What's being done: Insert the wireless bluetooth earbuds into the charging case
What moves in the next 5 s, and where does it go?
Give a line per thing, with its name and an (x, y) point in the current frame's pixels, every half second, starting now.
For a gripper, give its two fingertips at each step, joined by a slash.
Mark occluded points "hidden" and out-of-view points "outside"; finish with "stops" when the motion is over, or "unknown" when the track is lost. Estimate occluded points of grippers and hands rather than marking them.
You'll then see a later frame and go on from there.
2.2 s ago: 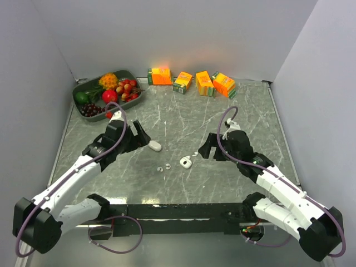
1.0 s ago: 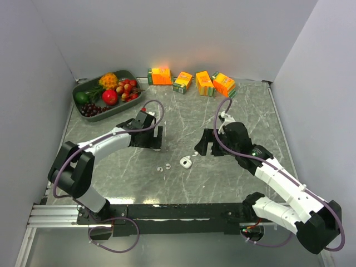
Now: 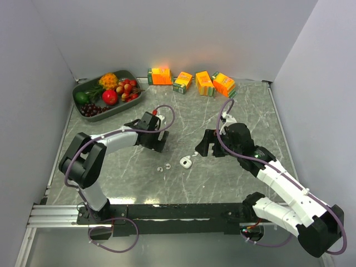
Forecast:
robot's left gripper: (146, 144)/(162, 150) (146, 145)/(161, 151) (150, 145)/(163, 152) (150, 146)/(162, 151) (156, 136)/(167, 144) (164, 147)/(173, 161) (164, 149)/(173, 163) (165, 151)/(173, 165) stops
robot's right gripper: (196, 148)/(212, 147) (196, 148)/(212, 148) (197, 149)/(212, 148) (197, 149)/(212, 148) (198, 138)/(214, 137) (178, 145)/(193, 137) (170, 153)/(185, 144) (166, 155)/(180, 147) stops

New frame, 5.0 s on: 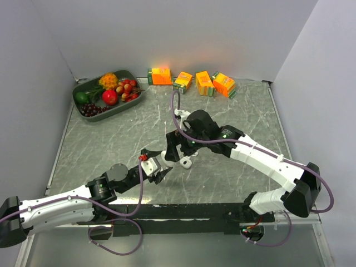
white oval charging case: (167, 159) (166, 158) (166, 157) (166, 157) (166, 158) (166, 157) (166, 156) (165, 154) (154, 150) (144, 147) (146, 149)
robot's left gripper: (163, 152)/(172, 166) (162, 152)/(171, 166) (161, 152)/(170, 166) (161, 152)/(170, 166) (162, 152)/(171, 166) (161, 152)/(171, 166) (160, 151)/(170, 165) (159, 149)/(169, 162) (146, 145)/(158, 155) (141, 146)/(154, 154) (141, 147)/(154, 156)
robot's right gripper: (166, 157)/(180, 150) (168, 156)/(182, 148) (169, 155)/(184, 148) (170, 154)/(185, 147) (169, 156)/(183, 149) (169, 156)/(183, 149) (170, 156)/(185, 150) (173, 152)/(187, 144) (177, 161)/(190, 155) (170, 163)/(178, 160) (168, 166)/(174, 164)

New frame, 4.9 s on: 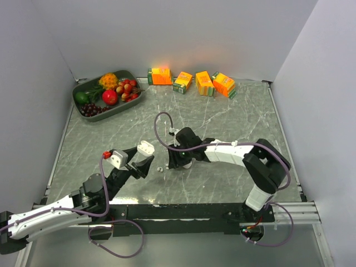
white clip earbud: (168, 166) (168, 166) (168, 166) (168, 166) (173, 150) (177, 146) stops
robot's right gripper: (169, 167)/(175, 165) (167, 166)/(172, 164) (166, 165)/(171, 164) (166, 165)/(168, 164) (172, 149)/(175, 147) (176, 144)/(180, 142) (173, 143)/(183, 138) (178, 145)/(184, 144) stops

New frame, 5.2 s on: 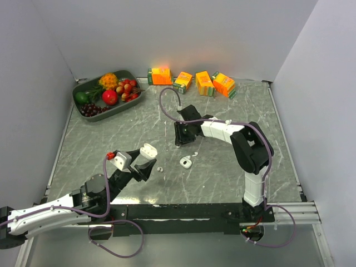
white oval charging case: (149, 151) (149, 152) (149, 152) (149, 152) (149, 152) (149, 153) (149, 153) (149, 153) (149, 153) (153, 154) (158, 154)
white clip earbud: (178, 146) (178, 146) (178, 146) (178, 146) (178, 146) (177, 146) (176, 146) (177, 143) (179, 134) (181, 142) (182, 147)
robot's left gripper: (143, 150)/(156, 159) (143, 150)/(156, 159) (143, 150)/(155, 159) (143, 150)/(156, 159) (143, 150)/(156, 159) (143, 151)/(156, 160) (143, 151)/(156, 160) (144, 151)/(156, 160) (143, 151)/(156, 160) (147, 151)/(159, 163) (152, 149)/(164, 162)
robot's right gripper: (176, 144)/(181, 143) (172, 144)/(181, 143) (178, 144)/(187, 143) (179, 144)/(187, 143) (178, 145)/(185, 144) (176, 145)/(181, 144) (177, 144)/(179, 144) (177, 144)/(177, 144) (181, 138)/(181, 138) (183, 141)/(183, 141) (188, 145)/(188, 145)

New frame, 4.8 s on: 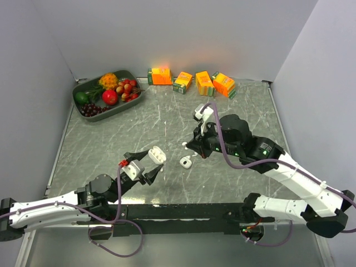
white clip earbud: (185, 145) (180, 149) hidden hidden hidden hidden hidden hidden hidden hidden (162, 157)
robot's right gripper: (187, 144)/(187, 144) (182, 148)/(182, 148) (171, 153)/(171, 153) (166, 155)/(166, 155) (167, 158)/(167, 158) (168, 158)/(168, 158) (166, 156)/(166, 156) (165, 156)/(165, 156) (163, 158)/(165, 155) (161, 157)/(167, 150) (165, 151)/(165, 151)

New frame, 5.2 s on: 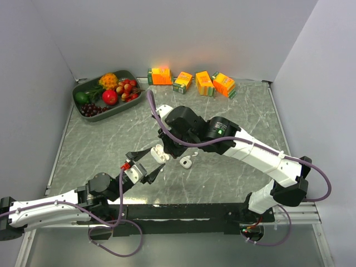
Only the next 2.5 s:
robot's right gripper: (165, 151)/(165, 151) (164, 154)/(164, 154) (164, 155)/(164, 155) (164, 156)/(164, 156) stops

